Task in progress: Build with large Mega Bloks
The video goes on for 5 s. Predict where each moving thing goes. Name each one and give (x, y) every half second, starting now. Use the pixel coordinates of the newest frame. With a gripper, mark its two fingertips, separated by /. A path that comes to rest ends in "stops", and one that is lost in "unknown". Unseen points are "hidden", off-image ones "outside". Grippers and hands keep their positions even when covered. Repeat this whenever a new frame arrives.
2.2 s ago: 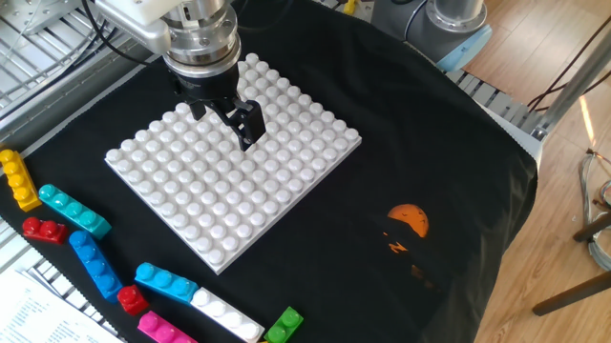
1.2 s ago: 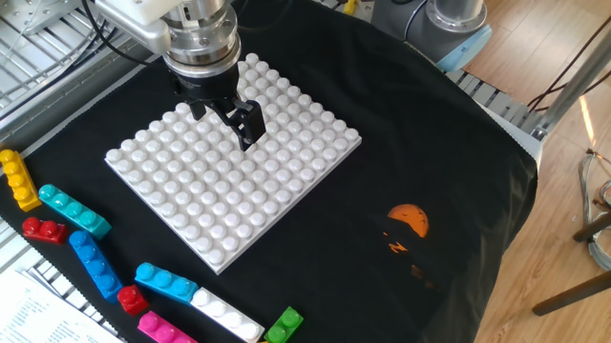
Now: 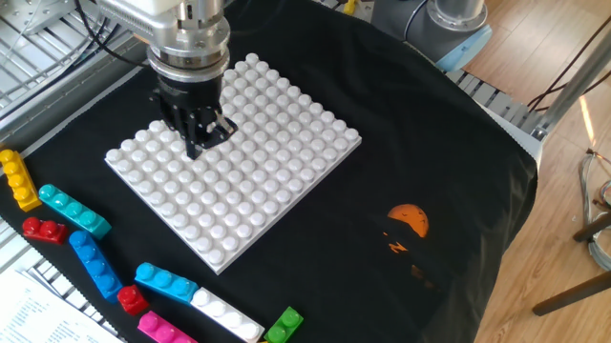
gripper: (198, 153)/(190, 149) (175, 146)/(164, 141) (161, 148)/(146, 143) (181, 151)/(167, 146) (190, 148)/(176, 142) (174, 145)/(137, 139) (135, 144)/(94, 146) (115, 148)/(73, 148) (81, 151)/(37, 157) (74, 151)/(30, 161) (71, 156)/(27, 162)

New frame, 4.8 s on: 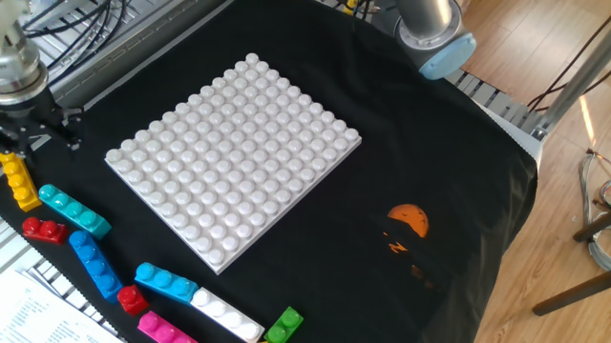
gripper: (74, 156)/(37, 162) (64, 154)/(15, 162) (53, 153)/(1, 167) (55, 160)/(6, 178) (55, 171)/(10, 192) (59, 177)/(16, 201) (64, 186)/(26, 209) (62, 183)/(27, 208) (68, 181)/(38, 206) (74, 182)/(47, 207) (73, 188)/(46, 212)

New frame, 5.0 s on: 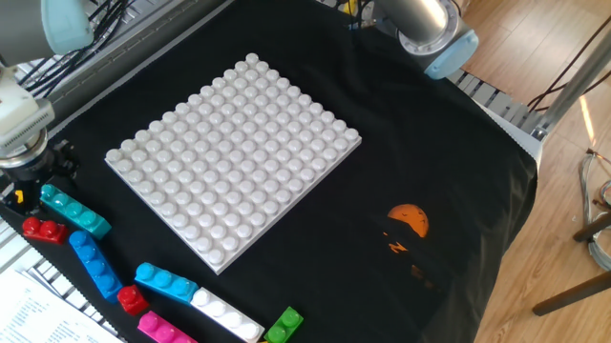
teal four-stud block: (74, 211) (76, 211) (79, 208) (76, 203) (71, 192) (71, 185) (70, 178) (62, 171) (58, 163) (84, 138) (109, 131)
gripper: (73, 189)/(46, 212) (75, 192)/(55, 210) (73, 198)/(62, 207) (69, 192)/(64, 195) (73, 177)/(68, 179) (84, 166)/(80, 166) (80, 159)/(79, 159) (73, 156)/(72, 155) (73, 144)/(73, 144) (104, 124)/(104, 124) (130, 113)/(130, 113)

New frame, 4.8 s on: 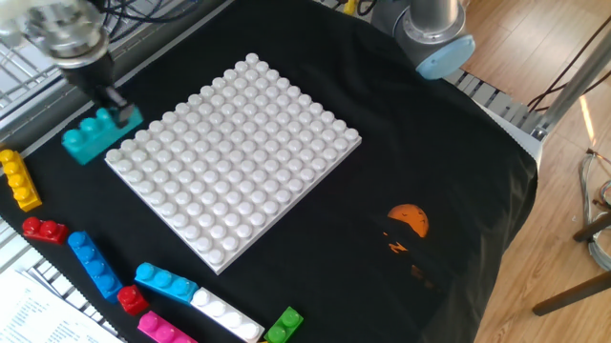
teal four-stud block: (103, 132) (117, 128) (117, 131) (118, 138) (120, 140) (126, 138) (130, 137) (131, 139) (132, 141) stops
gripper: (117, 120)/(116, 120) (132, 112)/(132, 111) (131, 117)/(131, 117) (132, 125)/(132, 124) (135, 130)/(134, 129) (139, 129)/(139, 129) (143, 125)/(143, 125) (144, 124)/(144, 124) (145, 130)/(145, 129) (146, 135)/(146, 134) (149, 136)/(145, 133)

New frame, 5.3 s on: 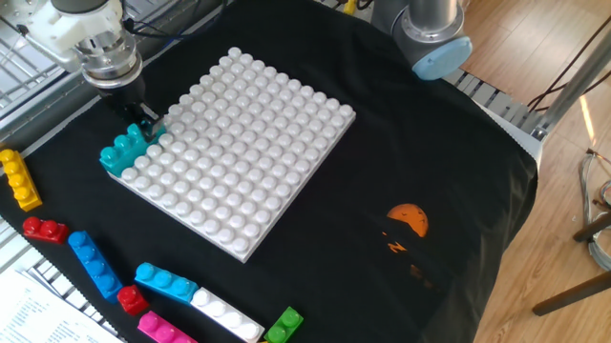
gripper: (151, 139)/(138, 131) (154, 144)/(131, 133) (153, 141)/(129, 132) (149, 136)/(125, 128) (129, 126)/(129, 126) (128, 129)/(128, 129) (129, 137)/(128, 137) (133, 140)/(125, 136) (132, 140)/(110, 133) (122, 157)/(96, 155) (105, 181)/(78, 181)

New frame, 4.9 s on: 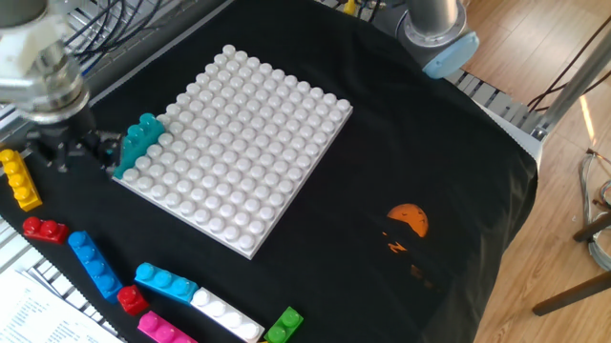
dark blue four-stud block: (95, 266) (95, 266) (95, 266) (95, 266) (95, 266) (95, 266) (94, 268) (90, 260) (84, 241) (82, 216) (83, 202)
gripper: (109, 179)/(80, 178) (99, 190)/(62, 189) (101, 202)/(52, 211) (100, 211)/(52, 230) (106, 231)/(61, 254) (108, 246)/(69, 267) (98, 263)/(92, 266) (93, 250)/(92, 250) (89, 228)/(88, 228) (91, 201)/(90, 200) (103, 186)/(102, 186)

